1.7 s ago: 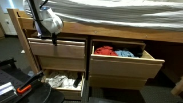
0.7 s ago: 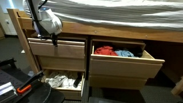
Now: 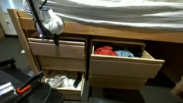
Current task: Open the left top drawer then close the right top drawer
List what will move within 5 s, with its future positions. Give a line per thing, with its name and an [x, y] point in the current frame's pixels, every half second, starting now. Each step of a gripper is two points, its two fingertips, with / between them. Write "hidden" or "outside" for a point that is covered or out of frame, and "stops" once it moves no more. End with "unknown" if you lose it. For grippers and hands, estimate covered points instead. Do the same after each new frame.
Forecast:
wooden drawer with gray and black clothes: [57, 49] [56, 49] [54, 51] [52, 53] [49, 55] [49, 56] stops
black two-finger gripper: [58, 46]/[58, 43] [56, 47]/[56, 44] [51, 49]/[52, 46] [45, 51]/[47, 48] [40, 53]/[42, 50] [37, 50]/[42, 47] [35, 46]/[43, 43] [34, 42]/[44, 39] [53, 49]/[66, 42] [74, 56]/[89, 46] [83, 58]/[95, 45]

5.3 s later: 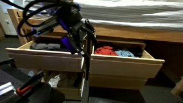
black two-finger gripper: [88, 59]/[98, 44] [90, 65]/[97, 51] [91, 71]/[97, 58] [93, 76]/[96, 64] [94, 78]/[95, 67] [99, 86]/[102, 75] [105, 97]/[112, 83] [115, 86]/[119, 72] [122, 82]/[121, 68] [119, 71]/[117, 59] [116, 60]/[114, 51]

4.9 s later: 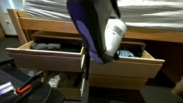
black two-finger gripper: [117, 60]/[115, 50] [109, 63]/[109, 54] [108, 64]/[108, 55] [108, 64]/[107, 55] [107, 65]/[106, 56] [113, 45]/[112, 37] [113, 43]/[112, 36] [112, 42]/[111, 35] [99, 50]/[99, 44] [98, 54]/[98, 48] [94, 60]/[94, 56]

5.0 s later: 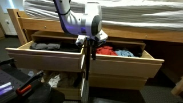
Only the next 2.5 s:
wooden drawer with red and blue clothes: [124, 61] [124, 61] [124, 61] [124, 61] [121, 57] [118, 52]
black two-finger gripper: [94, 60]/[94, 56] [95, 65]/[95, 63] [93, 66]/[94, 64] [93, 66]/[94, 65] [92, 61]/[92, 59] [93, 58]/[93, 57]

